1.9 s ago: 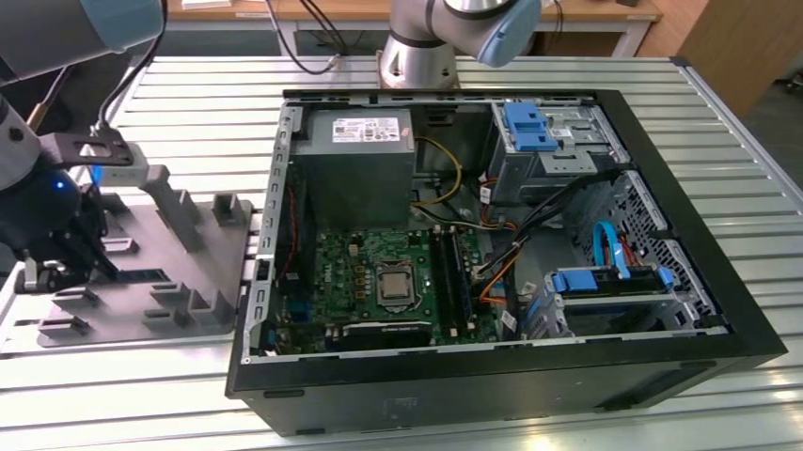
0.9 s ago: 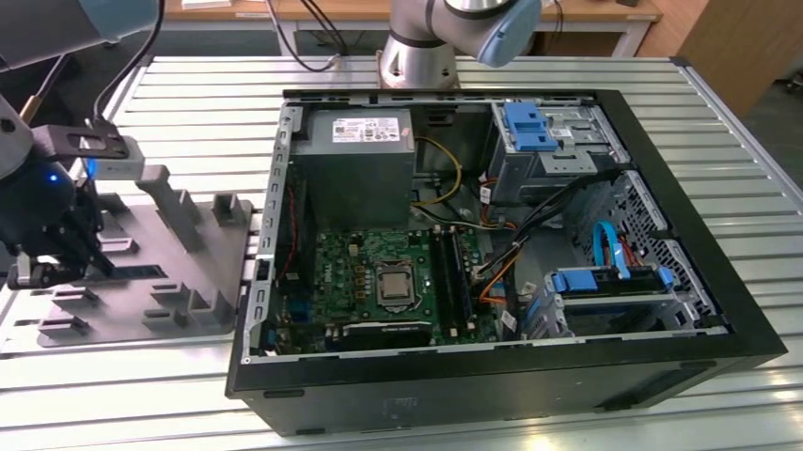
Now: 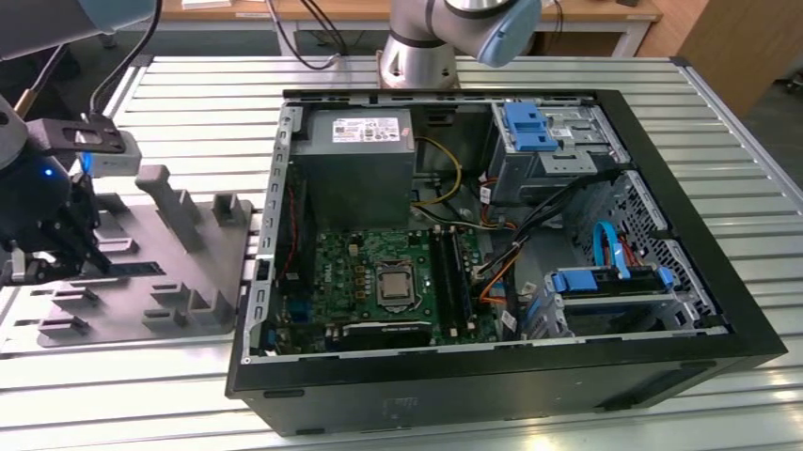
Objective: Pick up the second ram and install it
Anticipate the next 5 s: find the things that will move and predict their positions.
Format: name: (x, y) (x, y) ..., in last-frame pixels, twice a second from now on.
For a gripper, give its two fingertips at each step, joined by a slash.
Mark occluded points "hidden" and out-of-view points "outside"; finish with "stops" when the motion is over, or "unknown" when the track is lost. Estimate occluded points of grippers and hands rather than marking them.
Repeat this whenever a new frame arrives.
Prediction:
RAM stick: (100, 271) (99, 270) (97, 269) (96, 267) (94, 266) (92, 264) (91, 262) (89, 261) (87, 258) stops
gripper: (101, 281)/(100, 284) (99, 280)/(98, 283) (98, 278)/(96, 282) (96, 277)/(95, 280) (94, 276)/(93, 279) (92, 273)/(91, 277) (90, 272)/(89, 275) (89, 270)/(87, 274) (87, 269)/(85, 272) stops

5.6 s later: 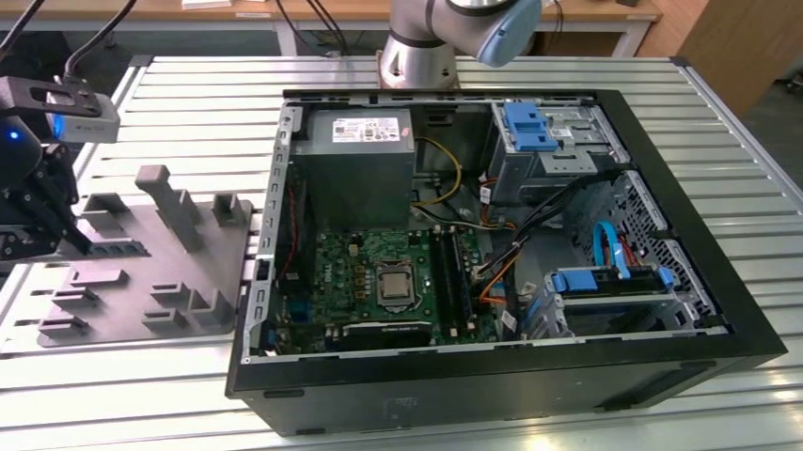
RAM stick: (80, 252) (72, 245) (63, 237) (55, 230) (46, 222) (35, 213) (24, 203) (26, 199) (36, 199) (46, 198) (56, 198)
gripper: (79, 262)/(78, 266) (76, 259)/(74, 262) (69, 253)/(68, 256) (59, 244)/(57, 247) (47, 234)/(45, 237) (34, 222)/(32, 226) (21, 211)/(19, 215) (20, 210)/(18, 214) (20, 210)/(18, 214) (32, 209)/(30, 213) (55, 208)/(53, 212)

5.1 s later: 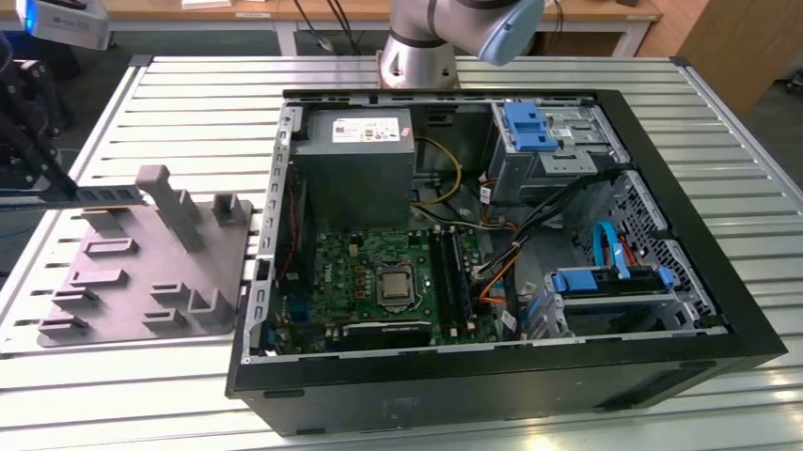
RAM stick: (58, 198) (76, 197) (94, 197) (112, 196) (131, 196) (148, 195) (164, 195) (182, 194) (198, 193) (213, 193) (229, 193)
gripper: (60, 208)/(58, 211) (82, 207)/(80, 210) (99, 206)/(98, 209) (116, 205)/(115, 208) (133, 204)/(132, 207) (151, 203)/(150, 206) (167, 202)/(166, 205) (185, 201)/(184, 204) (201, 200)/(200, 203) (216, 199)/(215, 203) (231, 198)/(230, 202)

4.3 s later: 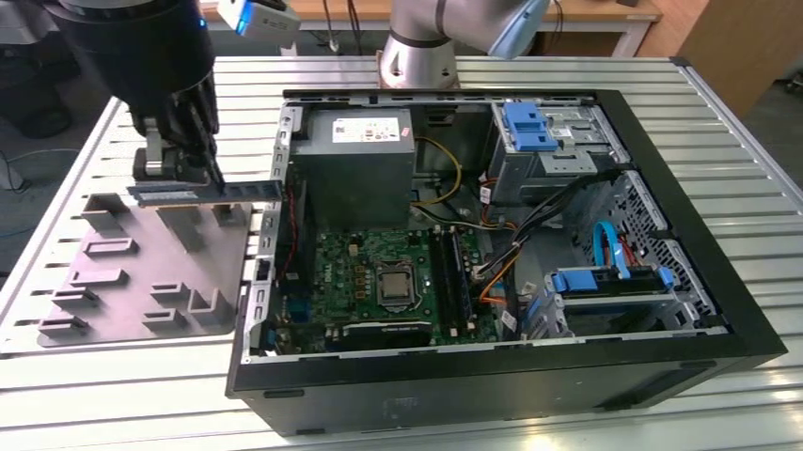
RAM stick: (207, 193) (223, 193) (238, 193) (252, 192) (266, 191) (281, 190) (293, 190) (305, 190) (319, 190) (332, 189) (346, 188)
gripper: (210, 200)/(209, 203) (225, 199)/(224, 202) (240, 198)/(239, 201) (256, 197)/(255, 200) (270, 196)/(270, 200) (284, 195)/(284, 199) (297, 195)/(297, 198) (309, 194)/(309, 197) (323, 193)/(323, 196) (336, 192)/(336, 196) (350, 192)/(350, 195)

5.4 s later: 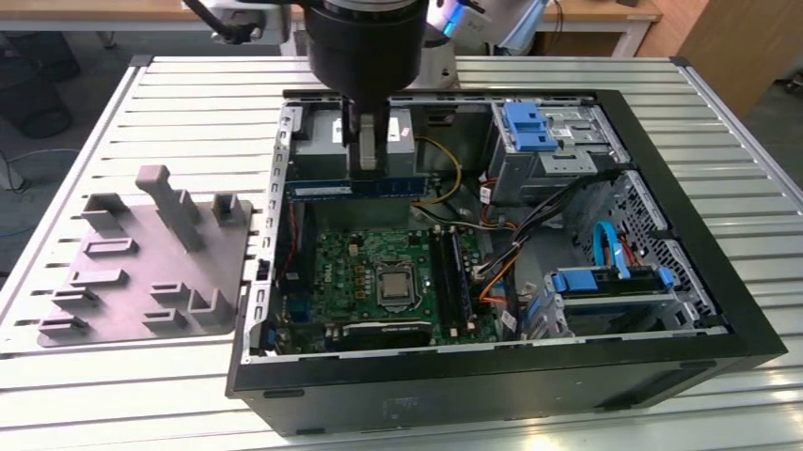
RAM stick: (358, 188) (369, 193) (381, 197) (393, 202) (404, 207) (408, 212) (413, 218) (416, 223) (419, 224) (422, 226) (425, 228)
gripper: (363, 191)/(363, 194) (382, 191)/(382, 194) (394, 197)/(394, 200) (405, 202)/(405, 205) (413, 208)/(413, 211) (416, 214)/(416, 217) (420, 220)/(421, 223) (427, 225)/(427, 228) (436, 229)/(436, 232) stops

